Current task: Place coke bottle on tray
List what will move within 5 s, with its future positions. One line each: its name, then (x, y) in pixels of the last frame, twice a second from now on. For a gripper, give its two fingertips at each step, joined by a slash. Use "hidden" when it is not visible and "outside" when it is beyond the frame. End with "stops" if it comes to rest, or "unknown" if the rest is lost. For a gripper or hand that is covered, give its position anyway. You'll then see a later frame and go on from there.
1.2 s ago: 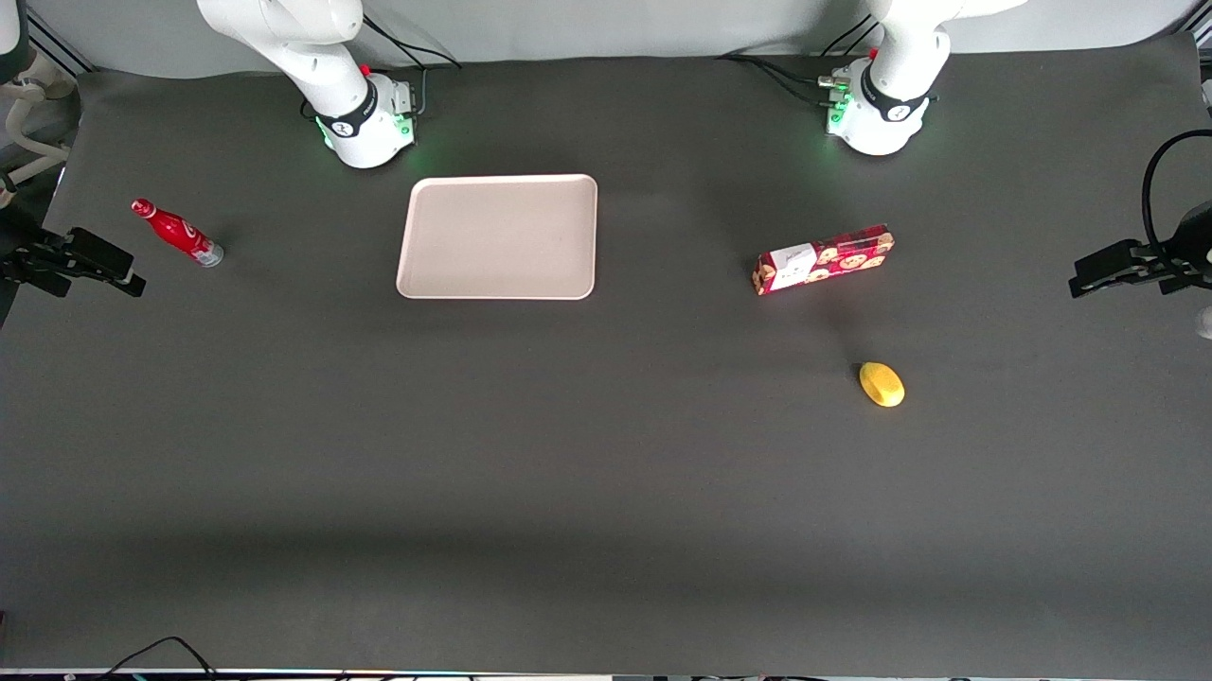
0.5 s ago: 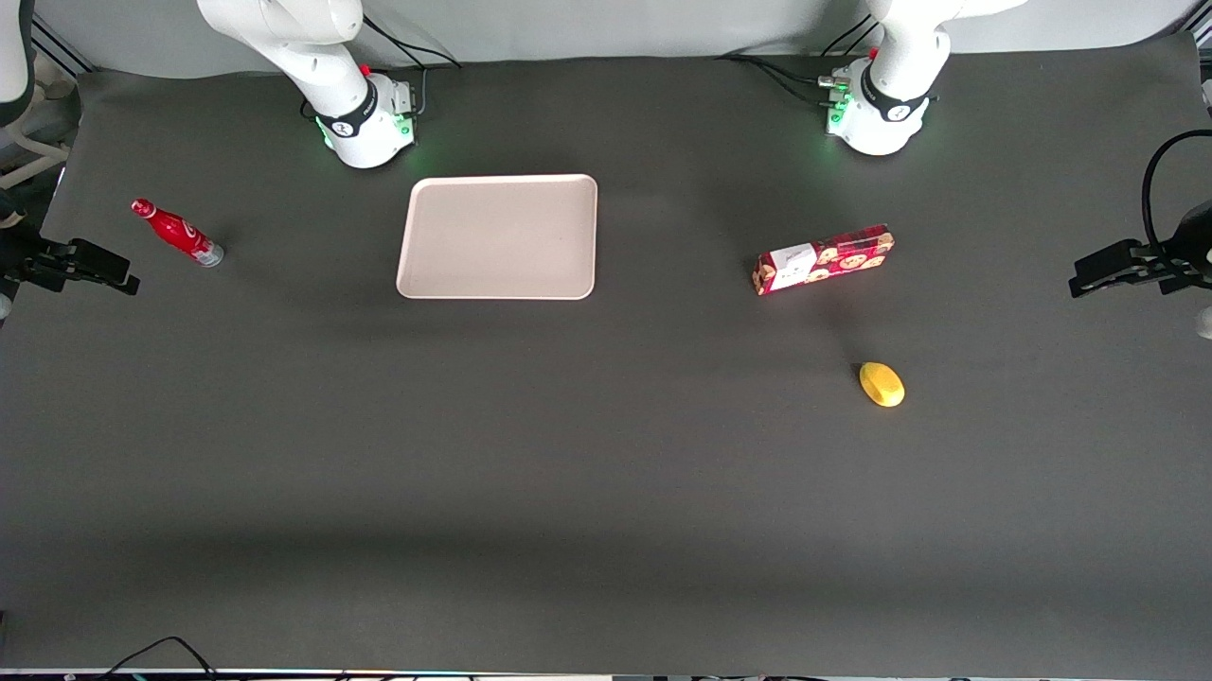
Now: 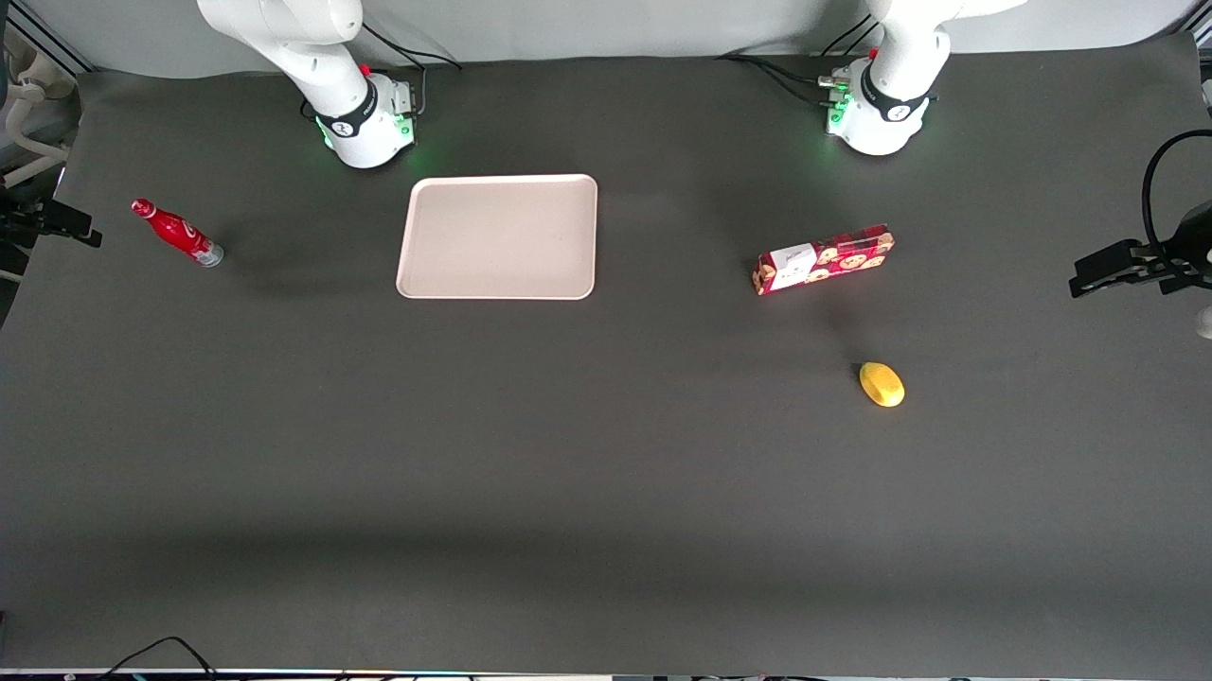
red coke bottle: (180, 233) (180, 233) (180, 233) (180, 233) (180, 233) (180, 233) (180, 233) (180, 233) (180, 233) (156, 240) (124, 259)
gripper: (37, 244)/(98, 243) (80, 227)/(132, 224) (109, 222)/(158, 217) (118, 218)/(165, 212) (127, 220)/(173, 214) (135, 222)/(168, 218) (138, 222)/(167, 218) (148, 220)/(166, 218) (148, 220)/(165, 218) (124, 224)/(143, 222) (84, 242)/(108, 240)

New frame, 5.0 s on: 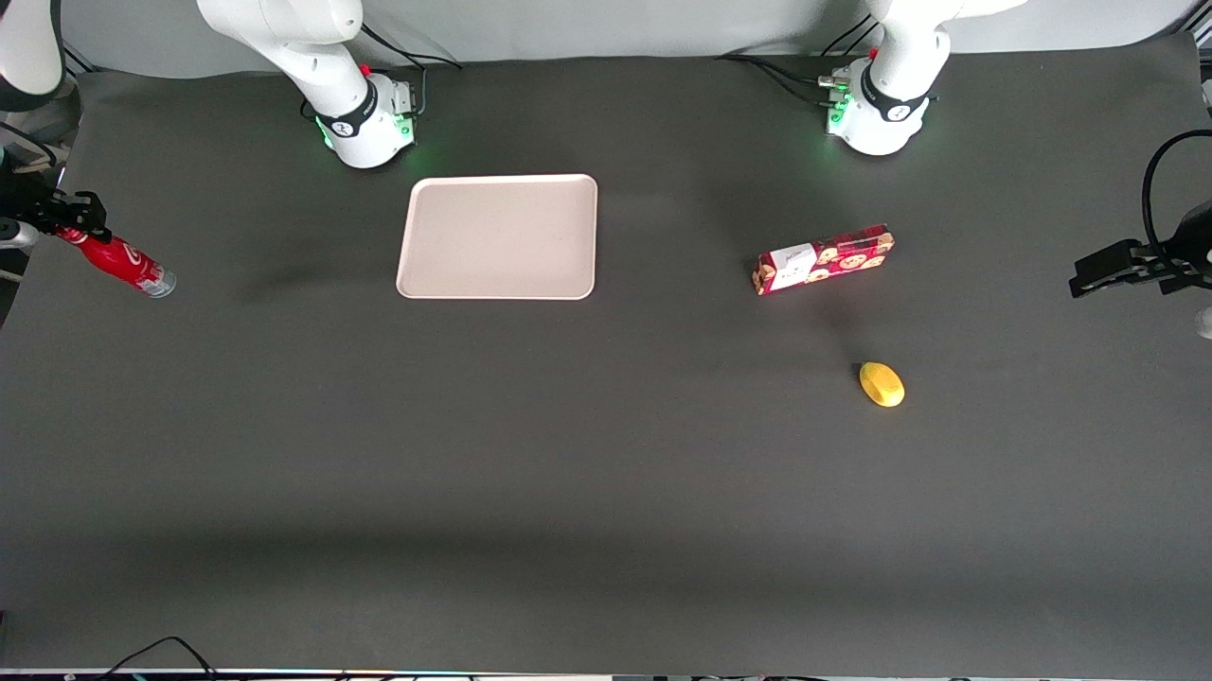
red coke bottle: (121, 261) (226, 250) (358, 224) (418, 230) (421, 241) stops
gripper: (83, 241)/(107, 240) (190, 229)/(216, 230) (341, 192)/(366, 193) (398, 211)/(419, 213) (400, 223)/(420, 225) (411, 222)/(430, 223) (410, 224)/(429, 226) (396, 224)/(438, 227) (371, 240)/(425, 245) (261, 269)/(322, 276) (134, 317)/(204, 322)

